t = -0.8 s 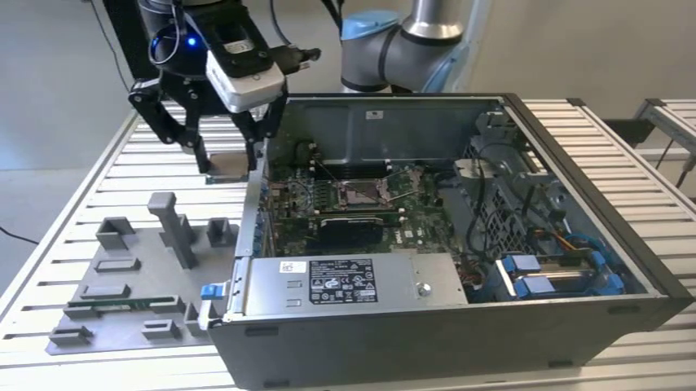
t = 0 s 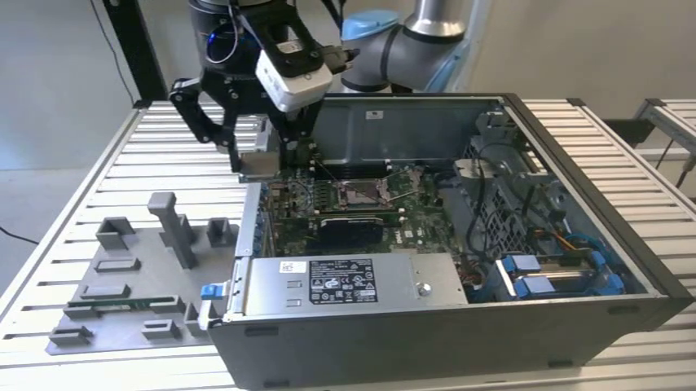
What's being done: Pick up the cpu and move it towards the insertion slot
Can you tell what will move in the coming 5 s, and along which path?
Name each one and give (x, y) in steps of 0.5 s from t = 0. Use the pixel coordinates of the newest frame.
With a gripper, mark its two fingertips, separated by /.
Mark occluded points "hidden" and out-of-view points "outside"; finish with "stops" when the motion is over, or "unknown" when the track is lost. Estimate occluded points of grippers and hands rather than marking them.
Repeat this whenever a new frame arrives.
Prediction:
square CPU chip: (260, 166) (280, 166) (301, 165) (321, 165) (341, 164) (359, 163) (374, 162) stops
gripper: (267, 168)/(267, 168) (287, 168)/(287, 168) (306, 168)/(306, 168) (325, 168)/(325, 168) (344, 168)/(344, 168) (362, 168)/(362, 168) (375, 168)/(375, 168) (377, 169)/(377, 169) (378, 169)/(378, 169) (379, 169)/(379, 169) (379, 163)/(379, 163)

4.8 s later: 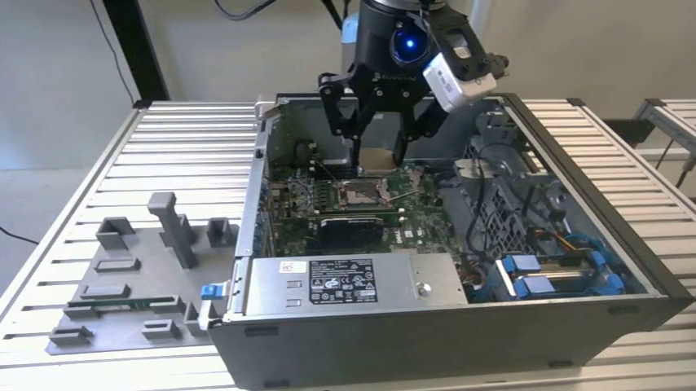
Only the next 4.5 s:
square CPU chip: (377, 161) (377, 153) (376, 145) (376, 138) (376, 133) (376, 126) (374, 119) (373, 113) stops
gripper: (379, 166)/(379, 166) (379, 158)/(379, 158) (378, 149)/(378, 149) (378, 142)/(378, 142) (378, 137)/(378, 137) (377, 130)/(377, 130) (375, 123)/(375, 123) (374, 117)/(374, 117) stops

